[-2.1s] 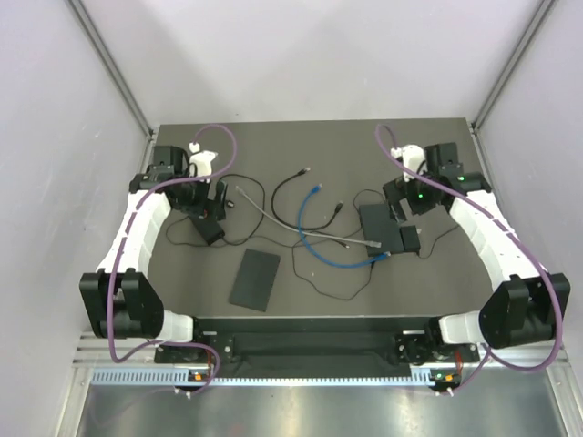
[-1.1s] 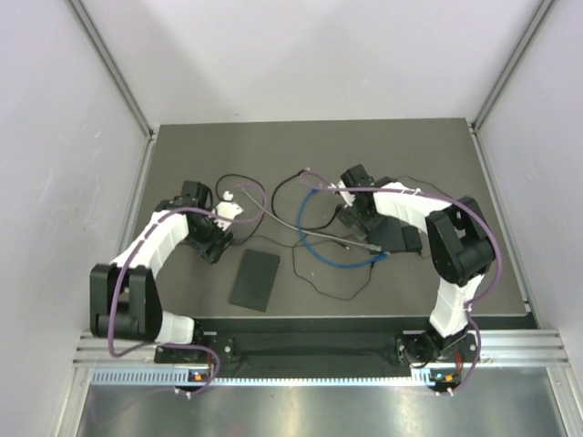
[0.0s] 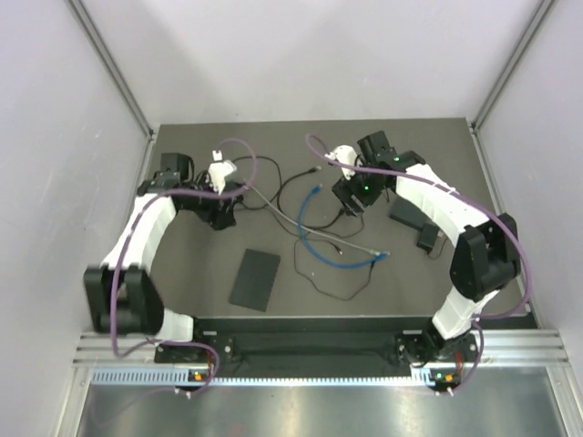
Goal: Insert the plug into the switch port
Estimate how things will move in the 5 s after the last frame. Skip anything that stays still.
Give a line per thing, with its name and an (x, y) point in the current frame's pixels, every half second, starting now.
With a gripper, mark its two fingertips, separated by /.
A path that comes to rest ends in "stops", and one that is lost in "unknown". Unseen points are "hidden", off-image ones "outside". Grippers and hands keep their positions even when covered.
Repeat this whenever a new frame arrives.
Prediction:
black network switch: (254, 280) (254, 280) (254, 280) (254, 280) (248, 273) (238, 261) stops
black barrel plug: (337, 249) (337, 249) (337, 249) (337, 249) (337, 249) hidden (357, 218) (357, 218) (355, 218) (306, 225) (302, 224)
blue ethernet cable: (330, 239) (330, 239) (330, 239) (330, 239) (345, 229) (375, 212) (373, 212) (373, 212) (373, 212) (358, 215) (358, 215)
grey ethernet cable: (312, 229) (312, 229) (312, 229) (312, 229) (314, 222) (320, 208) stops
black ethernet cable: (305, 203) (305, 203) (305, 203) (305, 203) (307, 195) (312, 181) stops
robot's left gripper: (222, 209)/(236, 225) (263, 286)/(252, 313) (270, 293)/(257, 314) (266, 284)/(254, 307) (277, 287)/(265, 308) (266, 256)/(259, 278) (300, 216)/(301, 234) (305, 209)/(307, 220) (306, 220)/(306, 220) (249, 218)/(249, 218) (256, 208)/(256, 208)
robot's right gripper: (350, 212)/(364, 196) (335, 263)/(338, 259) (314, 266)/(315, 265) (303, 285)/(304, 285) (329, 237)/(330, 236) (356, 231)/(358, 229) (363, 215)/(376, 208) (372, 214)/(386, 209) (372, 217)/(385, 212) (369, 216)/(382, 210) (335, 206)/(345, 202)

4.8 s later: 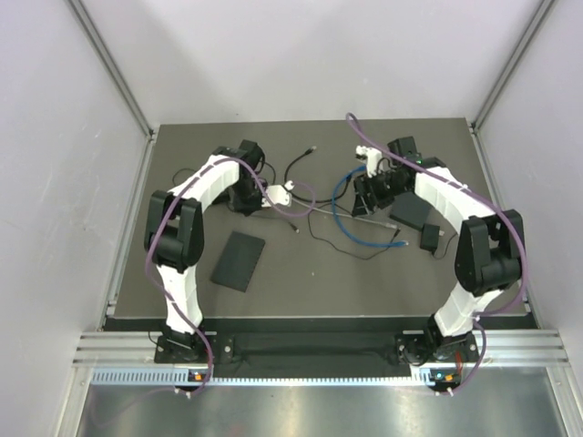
black barrel plug: (293, 227) (315, 220) (317, 230) (312, 216) (299, 213) (290, 211) hidden (343, 219) stops
robot's left gripper: (247, 216)/(247, 216) (265, 210)/(265, 210) (268, 214)/(268, 214) (275, 200)/(272, 213) (297, 209)/(291, 228) (300, 217)/(294, 230) (299, 220)/(298, 222) (295, 194)/(295, 196) (308, 162)/(309, 163) (303, 157)/(304, 157) (301, 158)/(302, 157)
robot's right gripper: (353, 215)/(365, 209) (321, 204)/(330, 199) (303, 224)/(309, 219) (298, 213)/(298, 213) (289, 202)/(289, 202) (284, 208)/(284, 208) (279, 213)/(279, 213) (332, 144)/(343, 154) (366, 141)/(388, 121) (310, 192)/(318, 177) (295, 176)/(299, 168)

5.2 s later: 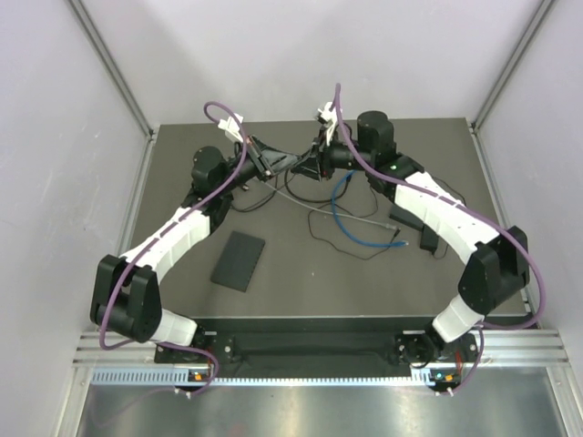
black barrel plug: (343, 219) (343, 219) (343, 219) (343, 219) (343, 219) (343, 219) (343, 219) (343, 219) (343, 219) (342, 216) (341, 207)
robot's left gripper: (300, 156)/(300, 156) (284, 155)/(289, 149) (234, 190)/(242, 185) (293, 197)/(296, 203) (316, 214)/(317, 218) (324, 216)/(324, 216) (323, 206)/(324, 209) (332, 200)/(332, 207) (331, 205)/(331, 212) (330, 212)/(330, 212) (327, 200)/(327, 200)
robot's right gripper: (291, 169)/(293, 164) (293, 174)/(294, 173) (303, 231)/(305, 227) (354, 196)/(373, 187) (365, 193)/(384, 188) stops

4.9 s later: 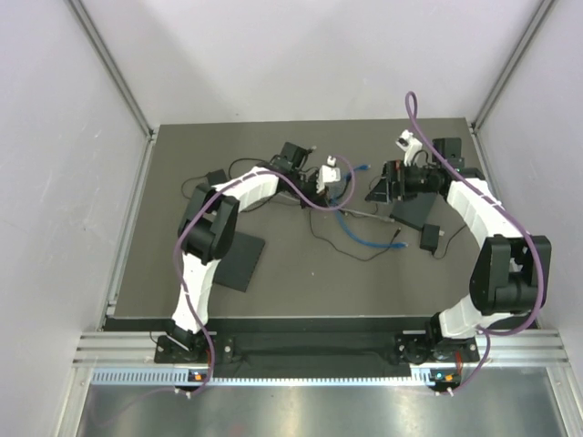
black barrel plug: (341, 211) (340, 176) (330, 143) (325, 137) (323, 141) (320, 145) (314, 152) (309, 157) (306, 160) (303, 163) (296, 161)
robot's left gripper: (328, 205)/(328, 205) (324, 178)/(324, 178) (321, 161)/(321, 161) (318, 155)/(318, 155) (319, 158)/(319, 158) (312, 158)/(313, 155) (312, 169)/(315, 169) (312, 176)/(316, 179) (300, 174)/(305, 183) (305, 181)/(310, 188) (306, 183)/(306, 183)
robot's right gripper: (367, 198)/(384, 195) (366, 179)/(384, 175) (346, 155)/(356, 152) (324, 140)/(330, 139) (319, 133)/(319, 133) (317, 140)/(317, 140) (309, 146)/(309, 146) (307, 153)/(307, 153) (305, 155)/(305, 155) (296, 162)/(296, 162) (294, 164)/(297, 161)

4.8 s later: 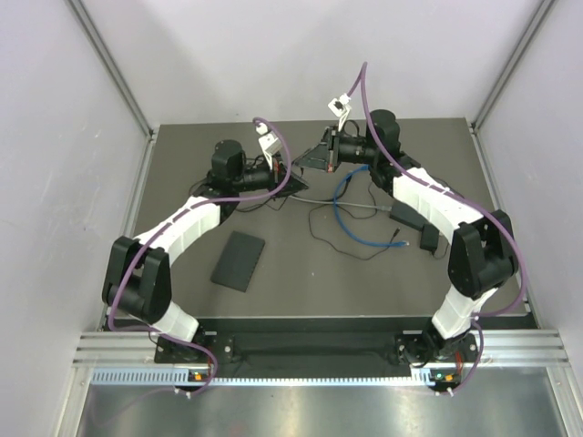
black barrel plug: (301, 166) (289, 153) (290, 152) (290, 152) (298, 166) (285, 222) (274, 252) (266, 248) (262, 245) stops
robot's left gripper: (309, 185)/(309, 185) (301, 171)/(301, 171) (302, 172)/(302, 172) (304, 173)/(304, 173) (278, 169)/(283, 173) (224, 211)/(236, 203) (225, 237)/(238, 227) (227, 243)/(238, 232) stops
robot's right gripper: (295, 162)/(295, 162) (293, 163)/(298, 160) (290, 161)/(292, 160) (290, 160)/(291, 159) (295, 167)/(295, 167) (280, 238)/(280, 238) (286, 259)/(286, 259) (270, 251)/(270, 251) (270, 248)/(270, 248) stops

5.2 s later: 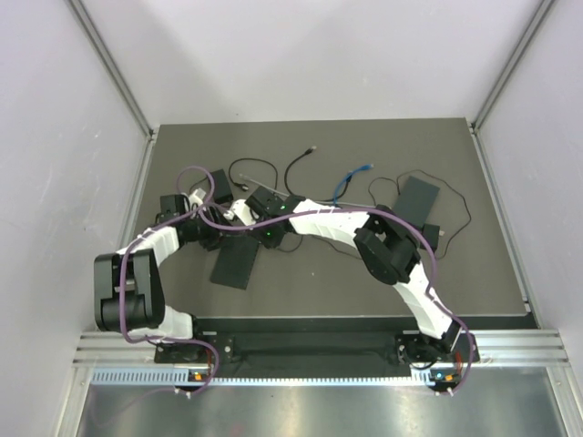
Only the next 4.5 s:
robot's left gripper: (233, 241)/(242, 234) (234, 240)/(242, 235) (220, 234)/(230, 230) (226, 238)/(231, 236) (229, 235)/(232, 233) (230, 233)/(233, 232) (233, 231)/(236, 229) (233, 230)/(236, 229) (236, 227)/(239, 226) (228, 226)/(233, 224)
robot's right gripper: (268, 246)/(268, 246) (267, 246)/(267, 246) (267, 245)/(267, 245) (267, 244)/(267, 244) (269, 242)/(269, 242) (270, 238)/(270, 238) (272, 237)/(272, 237) (271, 237)/(271, 237) (272, 238)/(272, 238) (265, 233)/(265, 232)

